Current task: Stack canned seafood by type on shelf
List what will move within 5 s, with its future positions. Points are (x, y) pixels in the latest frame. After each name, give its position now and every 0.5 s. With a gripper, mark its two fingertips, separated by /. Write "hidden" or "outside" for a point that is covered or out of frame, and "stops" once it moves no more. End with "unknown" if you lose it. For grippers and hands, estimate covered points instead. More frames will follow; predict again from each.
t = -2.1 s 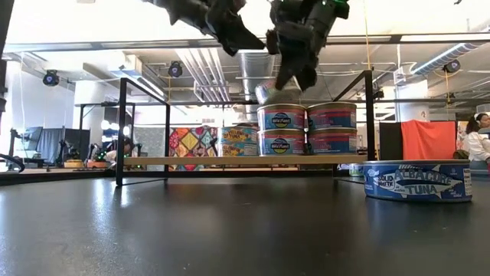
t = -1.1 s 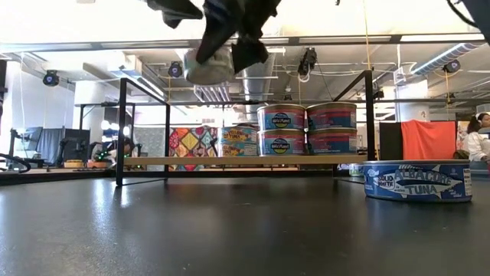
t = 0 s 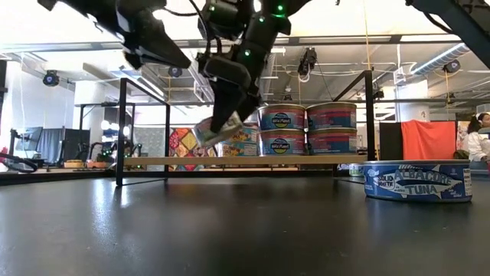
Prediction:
Bumble Bee light tuna can: (217, 130) (213, 132) (215, 136) (217, 136) (226, 140) (226, 141) (226, 142) (226, 144) (227, 146) (223, 146) (220, 146)
left gripper: (191, 66)/(188, 64) (182, 74)/(178, 73) (201, 109)/(198, 107) (208, 120)/(204, 120) (221, 129)/(217, 128) (223, 130)/(218, 129) (222, 131)/(218, 130) (221, 133)/(217, 131) (220, 134)/(216, 133) stops
right gripper: (214, 133)/(227, 128) (209, 135)/(224, 130) (212, 139)/(226, 133) (215, 140)/(227, 135) (227, 145)/(236, 138) (227, 146)/(236, 139) (229, 144)/(238, 137) (233, 140)/(241, 135) (236, 136)/(244, 133) (228, 126)/(236, 123) (220, 115)/(227, 112)

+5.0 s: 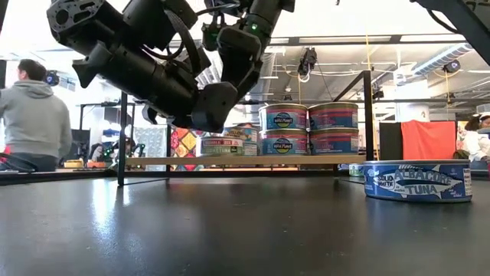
left gripper: (217, 132)/(213, 130) (197, 86)/(193, 84) (176, 40)/(172, 38) (157, 14)/(154, 12) (152, 20)/(149, 19) (151, 18)/(148, 17) (154, 8)/(152, 7) (171, 25)/(169, 23) (181, 37)/(178, 35) (171, 24)/(168, 23) outside
right gripper: (220, 115)/(227, 112) (217, 119)/(223, 117) (213, 123)/(218, 122) (211, 128)/(215, 127) (212, 138)/(217, 137) (218, 119)/(222, 118) (233, 46)/(237, 46) (294, 56)/(297, 55) (321, 79)/(323, 78) (333, 88)/(336, 87) (328, 32)/(331, 32)

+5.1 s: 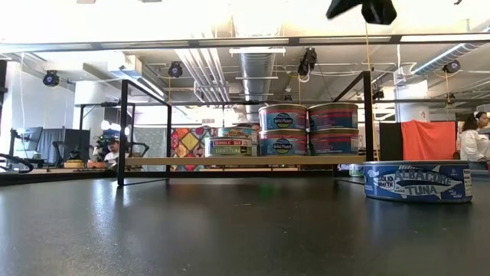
right gripper: (327, 18)/(330, 18) outside outside outside outside outside (284, 2)/(290, 4) (251, 27)/(257, 30) (196, 69)/(203, 73) (142, 112)/(149, 116) (120, 108)/(136, 112)

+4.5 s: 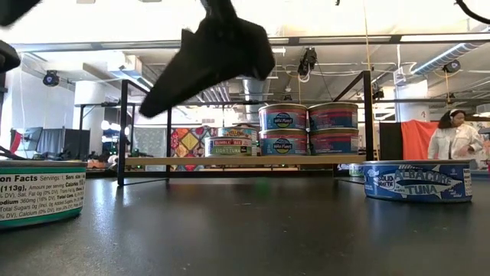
green skipjack tuna can: (18, 195) (18, 195) (18, 195) (19, 195) (20, 195) (32, 194) (59, 191) (86, 188) (91, 188) (91, 188) (76, 189)
right gripper: (142, 112)/(149, 116) (120, 108)/(136, 112) (99, 104)/(123, 109) (90, 115)/(111, 114) (99, 150)/(103, 134) (97, 152)/(98, 136) (76, 107)/(98, 112) (55, 62)/(97, 88) (79, 37)/(117, 72) (98, 31)/(136, 75) (84, 84)/(121, 109)

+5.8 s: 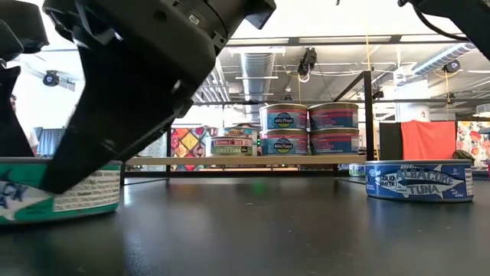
green skipjack tuna can: (44, 191) (46, 192) (47, 192) (66, 192) (84, 191) (93, 192) (104, 192) (111, 191) (146, 169) (187, 48) (231, 34)
left gripper: (19, 184)/(41, 175) (0, 190)/(18, 176) outside outside (15, 196)/(44, 182) (21, 195)/(60, 179) (32, 194)/(69, 177) (43, 194)/(71, 178) (57, 165)/(67, 159) (115, 78)/(131, 60) (178, 53)/(184, 46)
right gripper: (48, 191)/(86, 176) (45, 192)/(84, 178) (50, 194)/(87, 179) (74, 197)/(101, 179) (99, 199)/(115, 179) (98, 201)/(130, 181) (102, 203)/(152, 180) (113, 205)/(156, 180) (157, 178)/(176, 160) (194, 42)/(212, 52) (229, 29)/(247, 41)

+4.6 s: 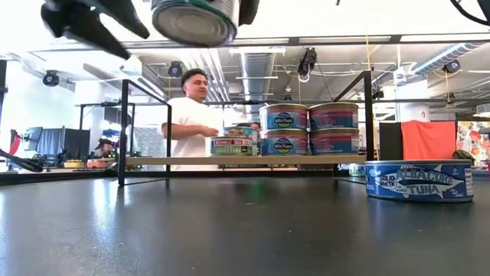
green skipjack tuna can: (195, 20) (240, 38) (275, 77) (289, 102) hidden hidden hidden hidden hidden hidden hidden
left gripper: (129, 58)/(148, 37) (191, 51)/(193, 48) (196, 33)/(204, 21) (217, 51)/(227, 38) (231, 53)/(238, 40) (245, 56)/(248, 42) (257, 60)/(257, 46) (262, 71)/(262, 62) (264, 86)/(265, 77) (264, 103)/(265, 98) (264, 112)/(266, 107)
right gripper: (200, 11)/(220, 27) (237, 33)/(254, 44) (279, 77)/(286, 75) (296, 102)/(292, 98) (297, 108)/(289, 104) (298, 114)/(286, 111) (299, 120)/(283, 117) (300, 127)/(284, 124) (302, 135)/(288, 132) stops

